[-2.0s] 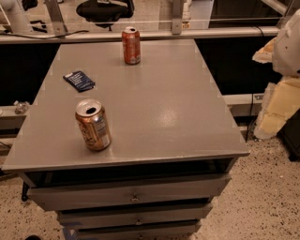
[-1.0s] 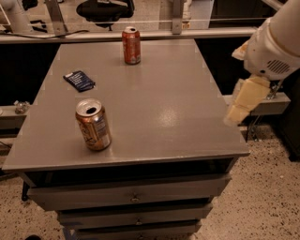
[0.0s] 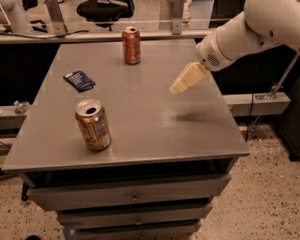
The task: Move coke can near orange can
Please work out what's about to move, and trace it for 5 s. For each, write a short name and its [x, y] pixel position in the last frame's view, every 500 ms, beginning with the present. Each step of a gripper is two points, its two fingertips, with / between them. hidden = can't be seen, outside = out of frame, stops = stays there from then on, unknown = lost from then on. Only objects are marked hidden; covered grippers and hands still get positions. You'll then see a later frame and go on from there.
red coke can: [132, 46] [132, 46] [132, 46] [132, 46] [132, 46] [132, 46] [132, 46] [133, 45] [131, 46] [134, 59] [137, 72]
robot gripper: [172, 91]/[196, 47] [170, 90]/[194, 46] [163, 88]/[187, 43] [149, 77]/[173, 37] [134, 66]/[159, 31] [124, 58]/[148, 28] [122, 53]/[143, 32] [125, 50]/[136, 39] [124, 52]/[135, 41] [127, 66]/[138, 52] [130, 79]/[140, 63]

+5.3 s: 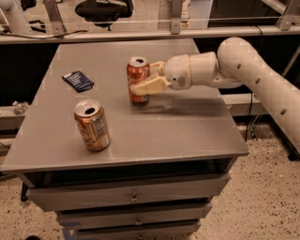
red coke can: [139, 81] [143, 92] [142, 98] [131, 109] [122, 116] [116, 116] [114, 113] stops
robot gripper: [132, 89]/[142, 70] [137, 102]/[146, 80] [137, 112]/[146, 87] [127, 123]/[135, 96] [118, 130]/[125, 103] [111, 128]/[119, 102] [108, 126]/[117, 100] [110, 128]/[118, 96] [118, 143]/[121, 86] [139, 129]/[144, 75] [157, 109]/[166, 57]

